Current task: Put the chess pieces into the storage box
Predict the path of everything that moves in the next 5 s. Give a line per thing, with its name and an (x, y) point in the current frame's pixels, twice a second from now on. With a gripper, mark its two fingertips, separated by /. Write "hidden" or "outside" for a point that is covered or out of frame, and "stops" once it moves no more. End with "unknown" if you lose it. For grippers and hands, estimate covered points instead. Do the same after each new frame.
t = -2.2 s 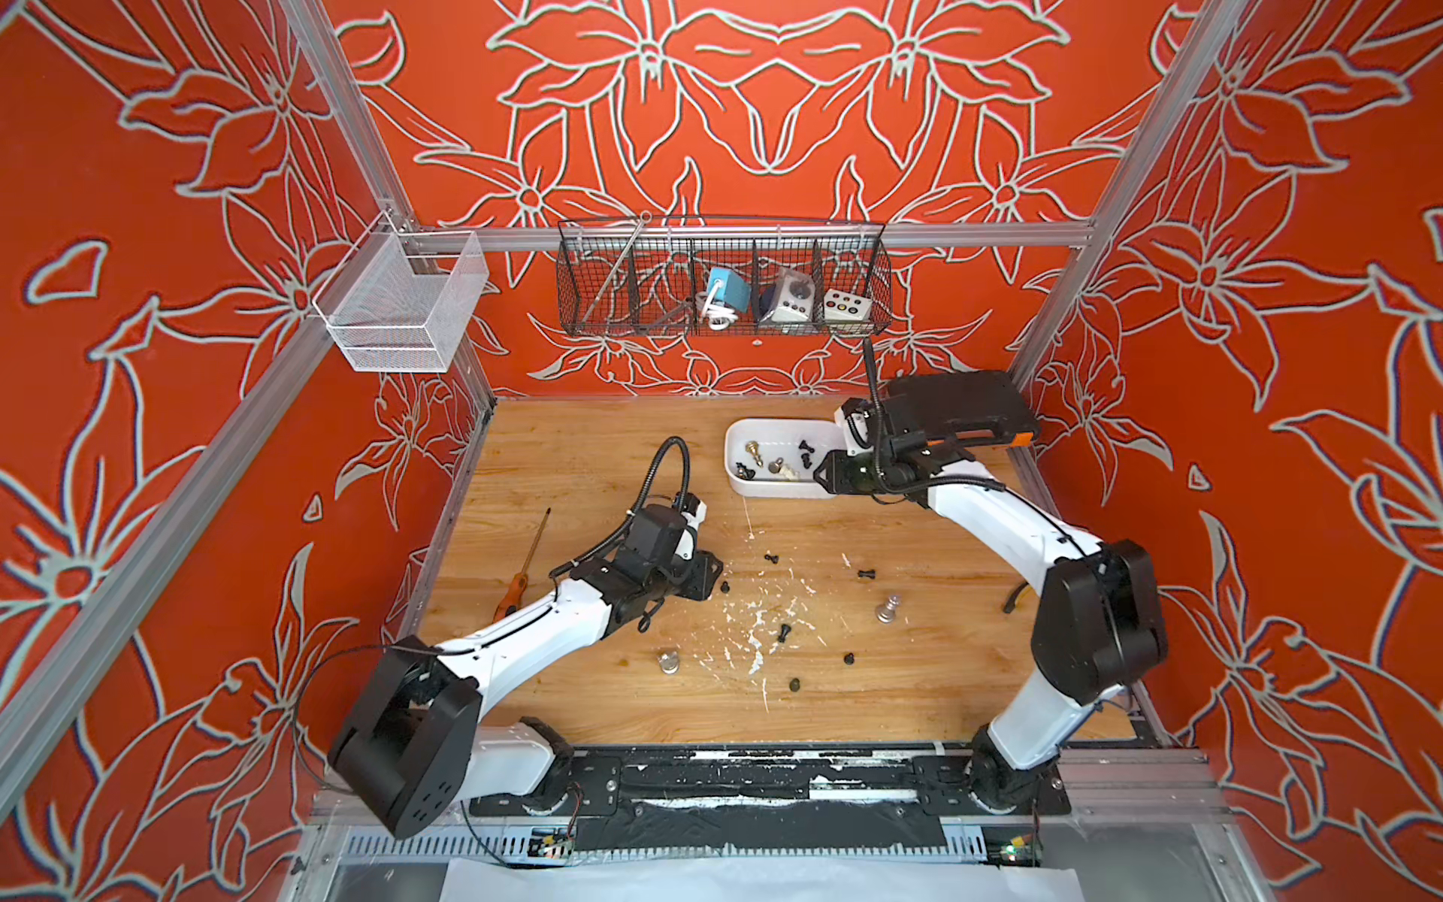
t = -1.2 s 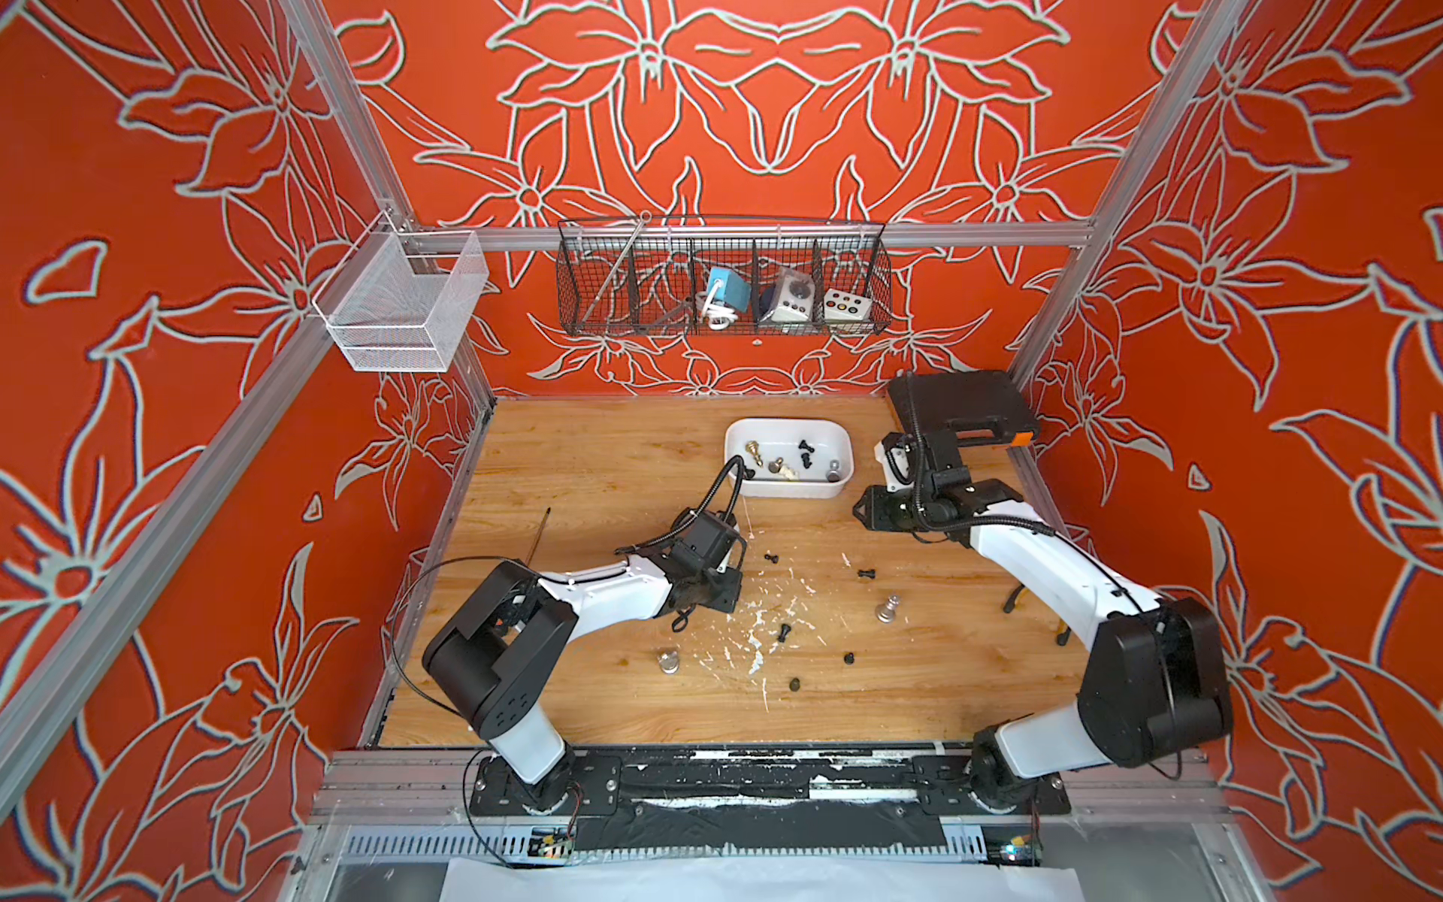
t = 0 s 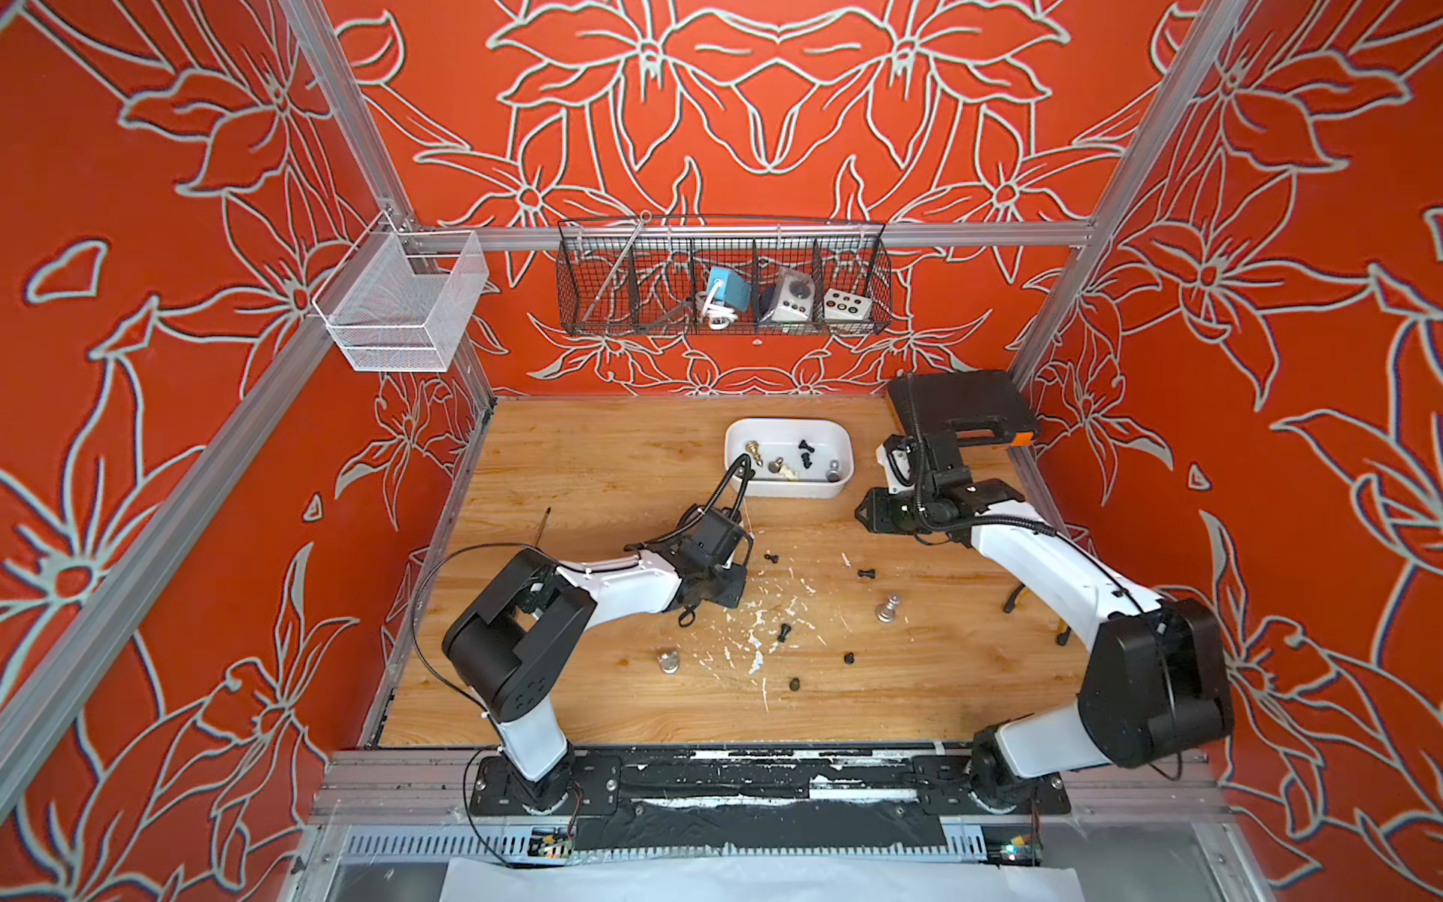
robot's left gripper: (727, 581)/(732, 582) (735, 567)/(739, 569) (774, 491)/(778, 492) (790, 441)/(794, 442) (787, 434)/(794, 436) (785, 435)/(793, 437) (788, 432)/(797, 434) (785, 432)/(795, 434) (776, 443)/(787, 446) (759, 477)/(770, 479) (753, 487)/(765, 489)
robot's right gripper: (857, 514)/(874, 515) (859, 512)/(876, 513) (870, 515)/(888, 516) (880, 529)/(898, 530) (883, 531)/(901, 532) (884, 533)/(903, 535) (886, 533)/(904, 534) (894, 552)/(913, 554) (891, 575)/(910, 578) (887, 588)/(905, 591) (881, 597)/(898, 599)

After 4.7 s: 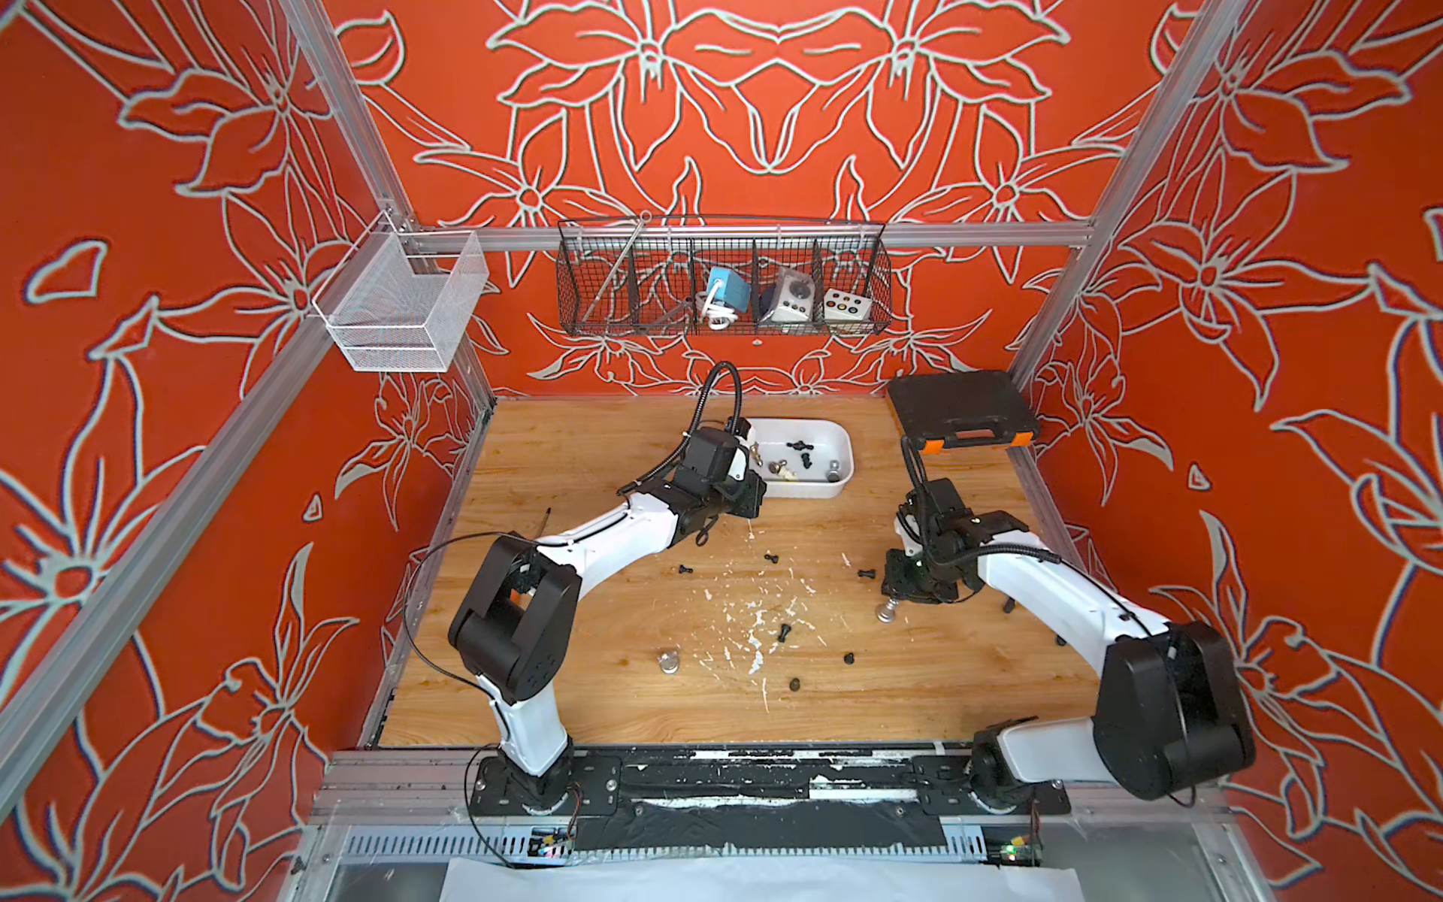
silver chess piece: (888, 609) (888, 609) (886, 606) (873, 577) (842, 499) (807, 448) (774, 447) (757, 458) stops
robot's left gripper: (755, 486)/(766, 488) (753, 488)/(764, 490) (753, 488)/(764, 490) (752, 488)/(763, 490) (741, 491)/(753, 493) (713, 515)/(725, 517) (702, 531)/(714, 533) (702, 531)/(714, 533) (701, 532)/(714, 533) (699, 537)/(714, 539) (711, 546)/(726, 550)
robot's right gripper: (883, 591)/(901, 594) (883, 599)/(898, 601) (885, 601)/(894, 602) (881, 578)/(889, 579) (842, 477)/(849, 478) (805, 445)/(810, 447) (781, 432)/(788, 437) (779, 432)/(788, 439) (779, 433)/(788, 440) (785, 437)/(794, 443) (799, 441)/(810, 445)

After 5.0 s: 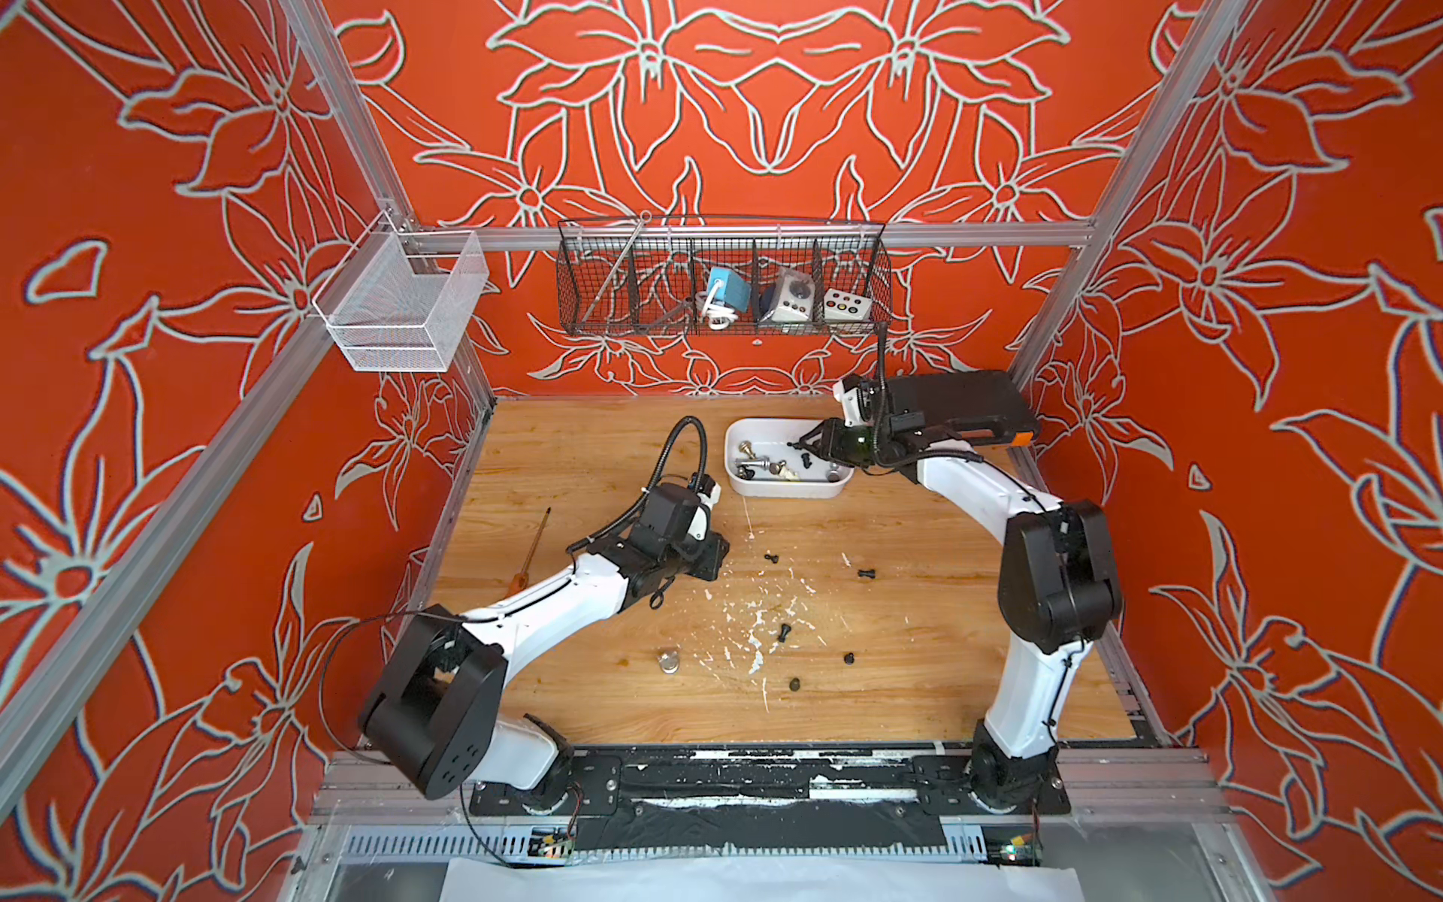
robot's left gripper: (713, 544)/(729, 549) (748, 539)/(759, 555) (778, 539)/(779, 559) (778, 552)/(777, 573) (781, 550)/(780, 566) (779, 555)/(778, 566) (778, 559)/(778, 566) (778, 557)/(779, 563) (791, 500)/(793, 505) (794, 439)/(798, 444) (787, 432)/(793, 437)
robot's right gripper: (801, 442)/(812, 445) (853, 475)/(866, 478) (897, 513)/(911, 518) (906, 528)/(921, 534) (908, 532)/(923, 538) stops

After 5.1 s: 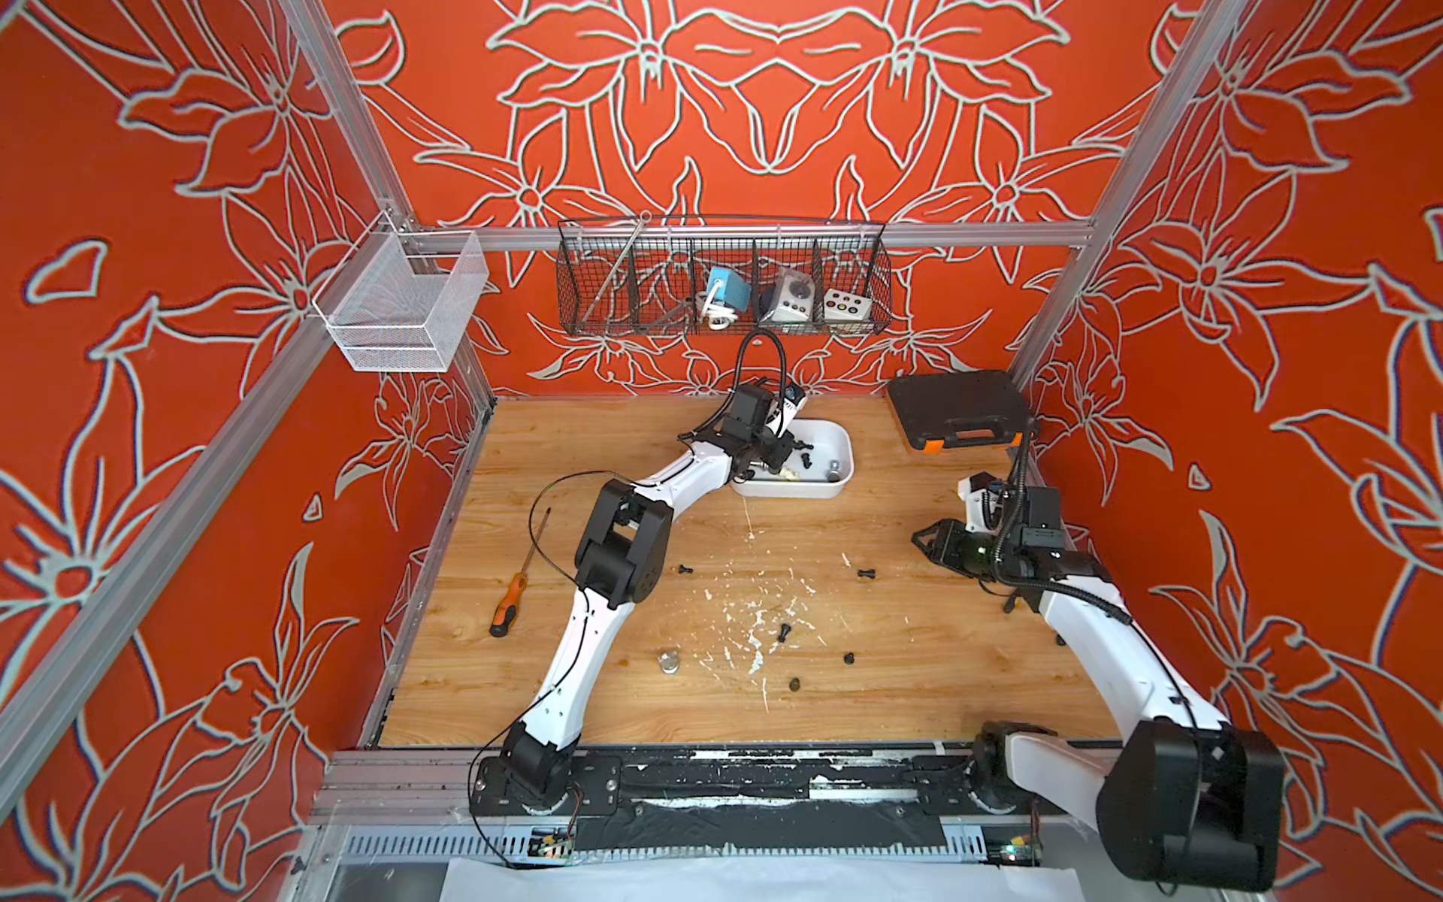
robot's left gripper: (786, 432)/(793, 437) (780, 441)/(791, 449) (772, 442)/(785, 450) (746, 478)/(759, 485) (729, 503)/(742, 511) (722, 510)/(736, 518) stops
robot's right gripper: (915, 538)/(928, 544) (915, 542)/(929, 549) (916, 552)/(932, 560) (903, 551)/(920, 551) (876, 566)/(890, 555) (870, 575)/(880, 560) (867, 583)/(873, 569) (865, 583)/(871, 572) (867, 582)/(871, 576) (867, 576)/(871, 570) (851, 510)/(856, 505)

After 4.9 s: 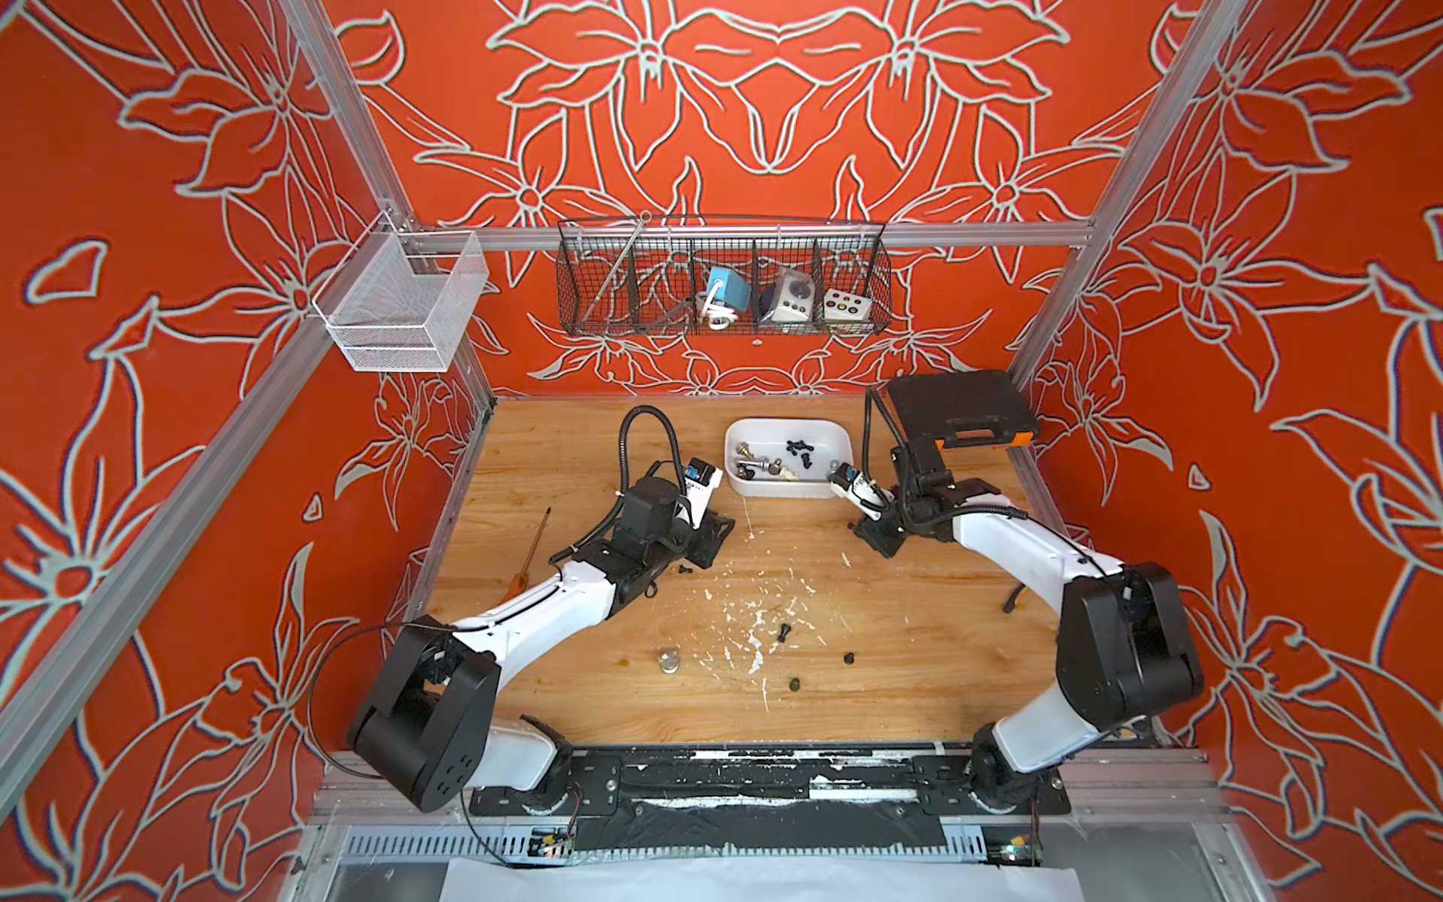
robot's left gripper: (719, 517)/(733, 524) (717, 516)/(732, 524) (714, 515)/(729, 523) (711, 521)/(726, 529) (709, 524)/(724, 532) (709, 525)/(724, 532) (709, 526)/(724, 534) (714, 539)/(729, 547) (749, 586)/(764, 598) (781, 617)/(797, 632) (778, 621)/(795, 634)
robot's right gripper: (855, 532)/(860, 526) (839, 464)/(845, 459) (839, 448)/(846, 444) (835, 440)/(841, 437) (831, 442)/(843, 437) (835, 443)/(847, 437) (849, 446)/(864, 440) (873, 491)/(889, 487) (891, 525)/(909, 522) stops

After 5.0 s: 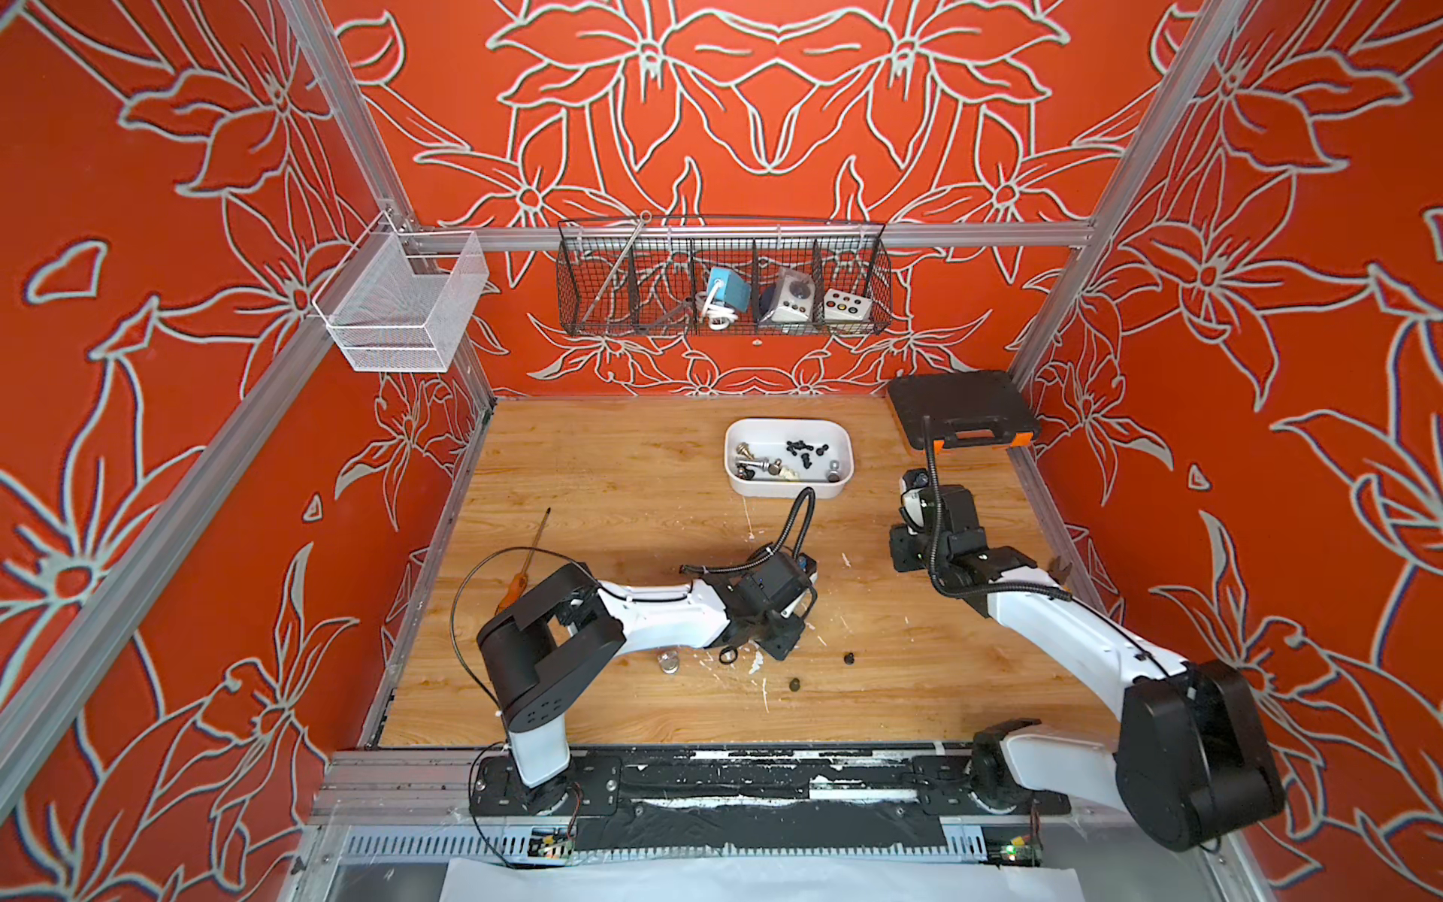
robot's left gripper: (778, 621)/(795, 634) (781, 621)/(795, 631) (784, 623)/(794, 631) (788, 624)/(793, 629) (793, 601)/(798, 606) (798, 481)/(804, 485) (791, 440)/(796, 443) (776, 429)/(788, 434) (778, 424)/(793, 431) (775, 433)/(792, 441) (758, 448)/(776, 455)
robot's right gripper: (894, 534)/(914, 531) (893, 543)/(913, 540) (892, 543)/(913, 540) (892, 541)/(912, 538) (894, 544)/(915, 541) (902, 543)/(922, 541) (899, 537)/(920, 534) (899, 536)/(920, 533) (900, 540)/(921, 538) (886, 545)/(905, 543) (865, 581)/(881, 579)

